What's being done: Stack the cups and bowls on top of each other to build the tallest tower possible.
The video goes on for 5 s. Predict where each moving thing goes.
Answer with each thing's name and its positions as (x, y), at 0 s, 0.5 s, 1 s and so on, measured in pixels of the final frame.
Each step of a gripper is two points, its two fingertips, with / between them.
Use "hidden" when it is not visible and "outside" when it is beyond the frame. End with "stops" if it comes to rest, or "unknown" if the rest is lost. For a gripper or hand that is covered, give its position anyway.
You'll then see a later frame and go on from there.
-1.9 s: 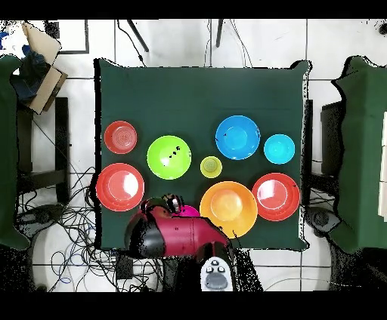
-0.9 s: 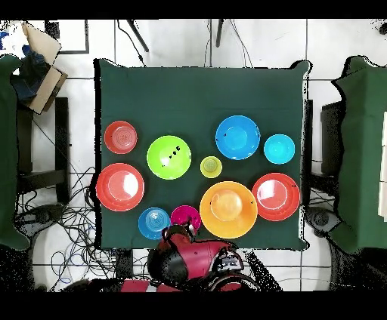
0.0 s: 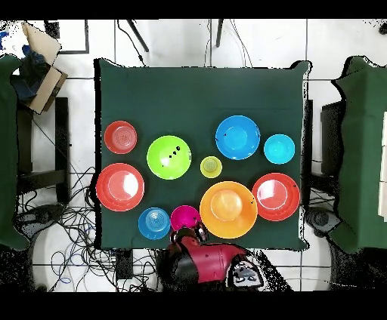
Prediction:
small magenta bowl: (186, 220) (186, 220) (187, 222) (190, 222) (191, 222) (188, 216) (187, 209) (185, 209) (183, 212) (184, 213) (187, 214)
translucent blue bowl: (154, 223) (154, 223) (154, 223) (154, 223) (154, 223) (154, 223) (154, 223) (154, 223) (153, 224) (154, 224) (163, 225)
gripper: (185, 226)/(196, 223) (182, 232)/(192, 228) (184, 237)/(194, 232) (185, 234)/(194, 230) (186, 235)/(195, 230) (186, 231)/(196, 227) (188, 224)/(198, 220) (180, 224)/(190, 220) (170, 225)/(180, 220) (168, 222)/(178, 218) (172, 219)/(178, 216)

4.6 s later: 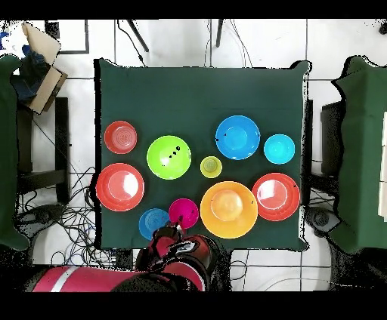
small magenta bowl: (184, 213) (188, 214) (189, 214) (190, 210) (197, 213) (195, 207) (199, 207) (202, 208) (203, 212) (208, 214) (214, 211)
translucent blue bowl: (155, 225) (164, 225) (165, 225) (164, 220) (167, 218) (163, 212) (164, 210) (165, 211) (168, 217) (174, 223) (182, 221)
large orange bowl: (229, 210) (229, 210) (229, 210) (230, 210) (236, 215) (229, 212) stops
gripper: (169, 222)/(178, 217) (175, 217)/(177, 217) (176, 217)/(178, 216) (177, 214)/(177, 214) (183, 216)/(183, 216) (180, 209)/(180, 209) (178, 204)/(178, 204) (188, 210)/(188, 210) (186, 214)/(186, 214) (193, 219)/(193, 219) (200, 216)/(200, 216)

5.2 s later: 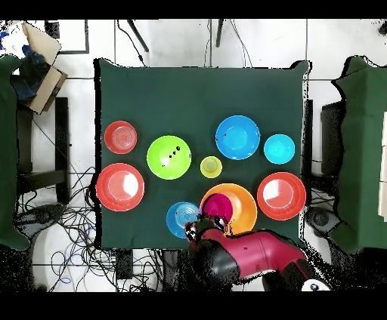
small magenta bowl: (216, 210) (224, 205) (234, 201) (238, 195) (236, 191) (231, 203) stops
translucent blue bowl: (184, 220) (190, 215) (200, 211) (204, 206) (200, 200) (187, 195) (187, 204) stops
gripper: (202, 214)/(202, 214) (209, 209)/(209, 209) (219, 207)/(219, 207) (224, 200)/(224, 200) (222, 195)/(222, 195) (215, 196)/(227, 192) (214, 196)/(226, 191) (210, 194)/(222, 189) (192, 198)/(203, 191) (158, 206)/(167, 199) (160, 213)/(170, 207)

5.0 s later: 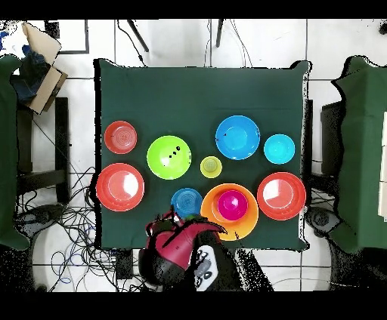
gripper: (159, 213)/(170, 207) (184, 221)/(195, 217) (194, 226)/(206, 224) (201, 227)/(212, 225) (200, 227)/(211, 225) (189, 217)/(200, 214) (172, 217)/(183, 213) (164, 216)/(174, 212) (170, 220)/(180, 216) (177, 222)/(187, 219) (176, 220)/(186, 217)

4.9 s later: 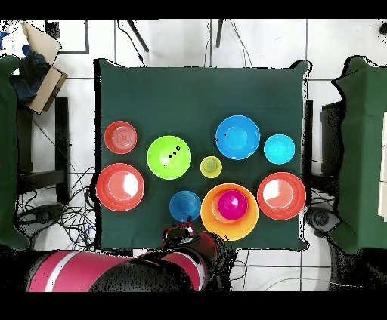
small magenta bowl: (232, 205) (236, 206) (238, 208) (244, 220) (237, 220) stops
translucent blue bowl: (185, 206) (193, 208) (197, 207) (207, 214) (213, 220) (205, 212) (207, 209) (215, 214) (217, 221) (215, 225) (239, 220)
large orange bowl: (230, 212) (234, 214) (236, 216) (247, 228) (238, 226) stops
gripper: (176, 220)/(186, 217) (182, 217)/(182, 217) (183, 213)/(183, 213) (190, 214)/(190, 214) (197, 216)/(197, 216) (183, 208)/(183, 208) (189, 205)/(189, 205) (200, 215)/(200, 215) (201, 226)/(201, 226) (197, 236)/(203, 233) (195, 238)/(207, 233)

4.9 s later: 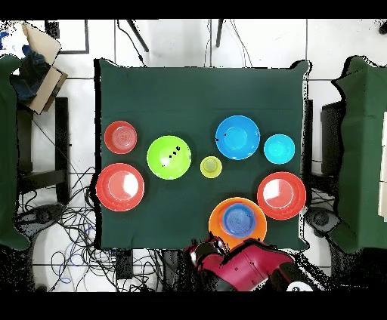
gripper: (195, 238)/(207, 233) (195, 238)/(206, 233) (187, 234)/(198, 229) (181, 225)/(191, 221) (181, 227)/(191, 223) (182, 222)/(193, 218) (179, 208)/(191, 205) (164, 189)/(176, 186) (152, 161)/(164, 158) (142, 153)/(154, 149) (133, 161)/(145, 157)

